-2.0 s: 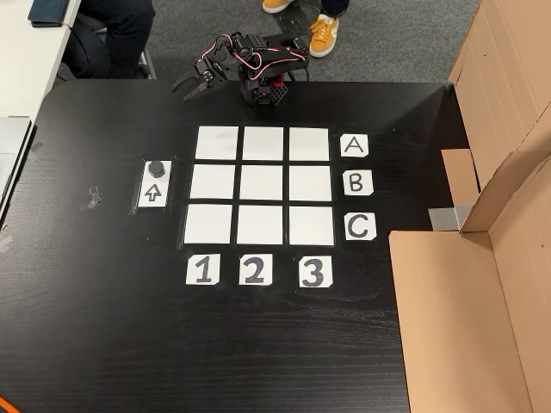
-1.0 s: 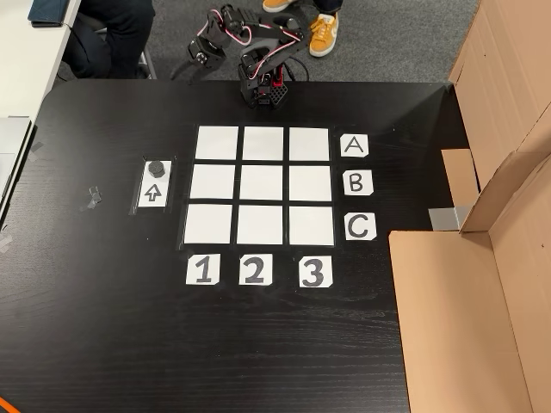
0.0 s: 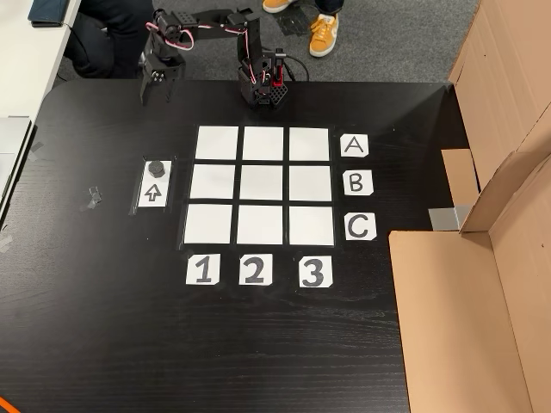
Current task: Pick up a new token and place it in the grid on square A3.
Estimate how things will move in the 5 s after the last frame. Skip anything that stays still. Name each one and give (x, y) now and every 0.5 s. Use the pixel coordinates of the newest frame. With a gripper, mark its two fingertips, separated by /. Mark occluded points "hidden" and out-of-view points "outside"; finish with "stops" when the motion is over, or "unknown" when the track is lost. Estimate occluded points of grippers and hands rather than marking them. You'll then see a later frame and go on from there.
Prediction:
dark grey cylindrical token: (157, 169) (157, 169) (157, 169) (157, 169) (157, 169) (157, 169) (157, 169) (157, 169) (157, 169) (156, 166) (158, 151)
gripper: (166, 104)/(150, 107) (156, 125)/(140, 129) (158, 149)/(140, 155) (171, 166)/(154, 173) (171, 171)/(154, 178) (168, 169)/(151, 176) (164, 167)/(147, 173) (164, 169)/(148, 175) (165, 170)/(154, 174) (164, 170)/(154, 173) (163, 156)/(152, 159)

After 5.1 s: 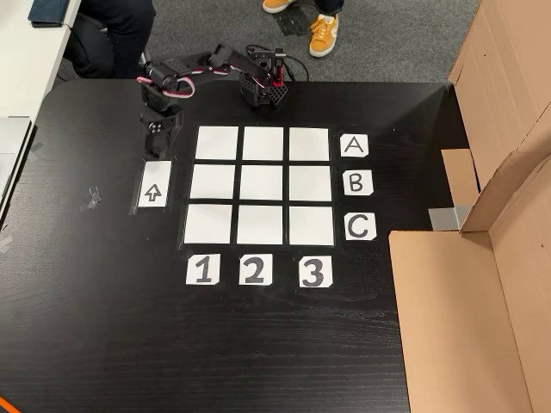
dark grey cylindrical token: (158, 146) (207, 138) (265, 128) (285, 119) (291, 120) (296, 127) (301, 134) stops
gripper: (165, 152)/(154, 156) (207, 140)/(201, 146) (262, 128)/(265, 135) (281, 116)/(290, 120) (285, 120)/(295, 122) (290, 132)/(300, 133) (296, 138)/(306, 138) (297, 140)/(307, 140) (296, 140)/(306, 140) (296, 140)/(308, 141) (295, 141)/(318, 142)

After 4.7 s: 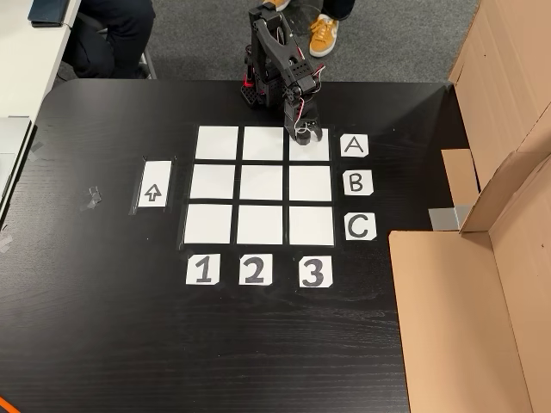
gripper: (296, 141)/(313, 141) (295, 142)/(318, 144) (298, 129)/(323, 128) (283, 97)/(305, 93) (238, 73)/(246, 68) (206, 46)/(197, 37) (199, 34)/(193, 28) (200, 36)/(195, 31) (198, 41)/(195, 37) stops

